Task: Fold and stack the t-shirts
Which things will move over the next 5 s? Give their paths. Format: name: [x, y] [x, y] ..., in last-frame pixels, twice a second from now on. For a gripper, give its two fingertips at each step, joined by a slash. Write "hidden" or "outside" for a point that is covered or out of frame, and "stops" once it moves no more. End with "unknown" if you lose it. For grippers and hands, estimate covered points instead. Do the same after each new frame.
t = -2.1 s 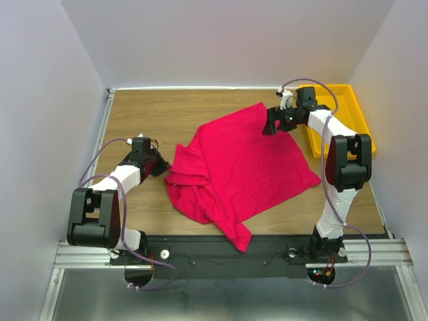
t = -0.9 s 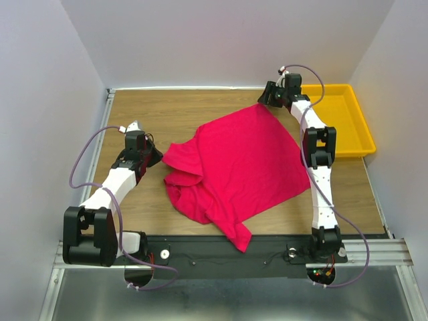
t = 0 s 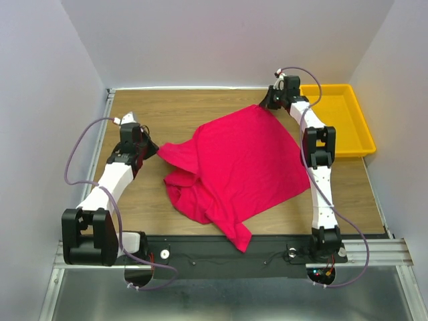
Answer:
red t-shirt: [237, 171] [225, 147] [207, 104] [237, 154] [223, 169] [212, 180] [211, 177] stops
robot's left gripper: [155, 146]/[155, 146] [128, 93]/[128, 93] [63, 71]/[63, 71] outside [100, 66]/[100, 66] [138, 98]/[138, 98] [132, 95]/[132, 95] [139, 97]/[139, 97] [140, 105]/[140, 105] [141, 114]/[141, 114] [138, 113]/[138, 113]
robot's right gripper: [260, 105]/[260, 105] [278, 66]/[278, 66] outside outside [319, 52]/[319, 52] [261, 105]/[261, 105] [257, 94]/[257, 94] [256, 95]/[256, 95] [263, 99]/[263, 99] [263, 98]/[263, 98] [260, 95]/[260, 95]

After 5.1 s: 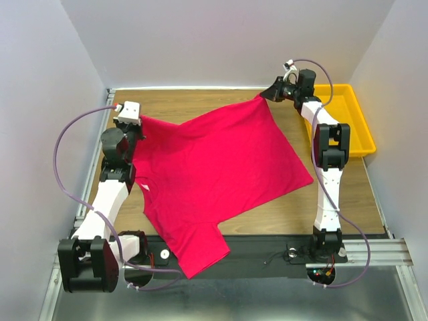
red t-shirt: [211, 175] [211, 177] [211, 178] [211, 179] [212, 180] [213, 182] [213, 183] stops
robot's left gripper: [137, 114]/[137, 114] [137, 118]/[137, 118] [137, 120]/[137, 120] [139, 125]/[139, 125] [141, 130]/[141, 130] [148, 136]/[148, 136] [154, 143]/[154, 143] [161, 148]/[161, 148] [165, 153]/[165, 153] [170, 158]/[170, 158] [176, 164]/[176, 164]
robot's right gripper: [260, 94]/[260, 94] [260, 100]/[260, 100] [264, 103]/[264, 103] [265, 103]/[265, 103] [266, 105]/[266, 105] [268, 111]/[268, 111] [269, 112]/[269, 112] [271, 117]/[272, 117] [272, 119]/[273, 119] [273, 119]/[277, 119] [273, 117]/[278, 117]

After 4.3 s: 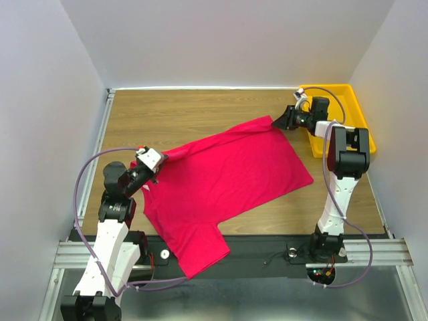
robot's left gripper: [167, 156]/[167, 156] [174, 162]/[174, 162] [176, 164]/[176, 164] [176, 164]/[176, 164] [174, 164]/[174, 164] [178, 168]/[178, 168] [180, 170]/[180, 170] [180, 170]/[180, 170] [179, 167]/[183, 173] [161, 146]/[176, 155] [166, 161]/[178, 159]
robot's right gripper: [272, 124]/[275, 123] [273, 116]/[278, 116] [272, 122]/[277, 123] [272, 127]/[274, 127] [277, 119]/[277, 119] [278, 116]/[278, 116] [277, 119]/[280, 120] [274, 123]/[277, 123] [273, 123]/[276, 123] [272, 125]/[275, 125] [271, 130]/[274, 130]

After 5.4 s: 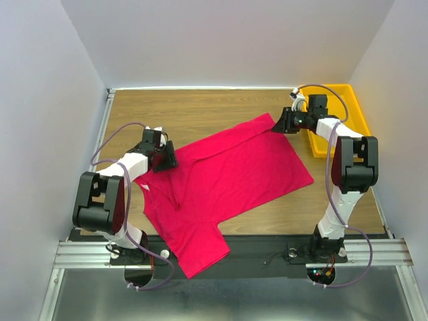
robot's left gripper: [167, 168]/[178, 165] [172, 172]/[174, 171] [180, 172]/[180, 172] [191, 173]/[191, 173] [203, 175]/[203, 175] [201, 175]/[211, 173] [130, 160]/[140, 152] [128, 176]/[135, 168] [129, 171]/[136, 163] [135, 168]/[135, 167] [127, 160]/[127, 160]

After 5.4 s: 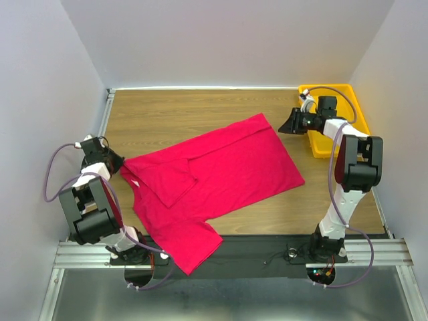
red t-shirt: [207, 185] [207, 185] [207, 185] [207, 185] [206, 175] [208, 157] [208, 151] stops
robot's left gripper: [123, 161]/[123, 161] [124, 165]/[124, 165] [125, 165]/[125, 165] [125, 165]/[125, 165] [124, 154]/[124, 154] [134, 128]/[134, 128] [130, 121]/[135, 116] [111, 113]/[130, 103] [144, 171]/[155, 159] [167, 212]/[181, 199] [175, 229]/[187, 219]
robot's right gripper: [279, 130]/[282, 130] [262, 110]/[268, 110] [258, 114]/[264, 114] [259, 116]/[259, 116] [264, 108]/[264, 108] [272, 101]/[272, 101] [272, 97]/[278, 98] [265, 94]/[279, 90] [273, 155]/[285, 144] [274, 160]/[288, 151] [277, 159]/[291, 150]

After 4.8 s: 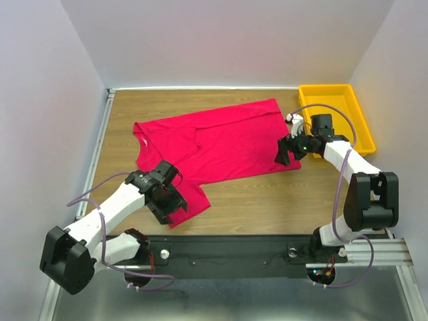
robot's left gripper: [173, 222]/[185, 212] [173, 230]/[184, 222] [175, 226]/[183, 217] [173, 232]/[179, 224] [172, 225]/[179, 215] [170, 225]/[177, 216] [173, 224]/[177, 218] [178, 222]/[178, 221] [180, 209]/[180, 209] [177, 199]/[177, 199] [176, 194]/[176, 194]
robot's right gripper: [275, 160]/[289, 151] [278, 159]/[292, 150] [280, 158]/[295, 150] [282, 158]/[296, 150] [283, 158]/[297, 150] [284, 157]/[298, 150] [287, 156]/[302, 150] [290, 155]/[305, 150] [289, 157]/[303, 151] [290, 160]/[302, 153] [292, 162]/[303, 156]

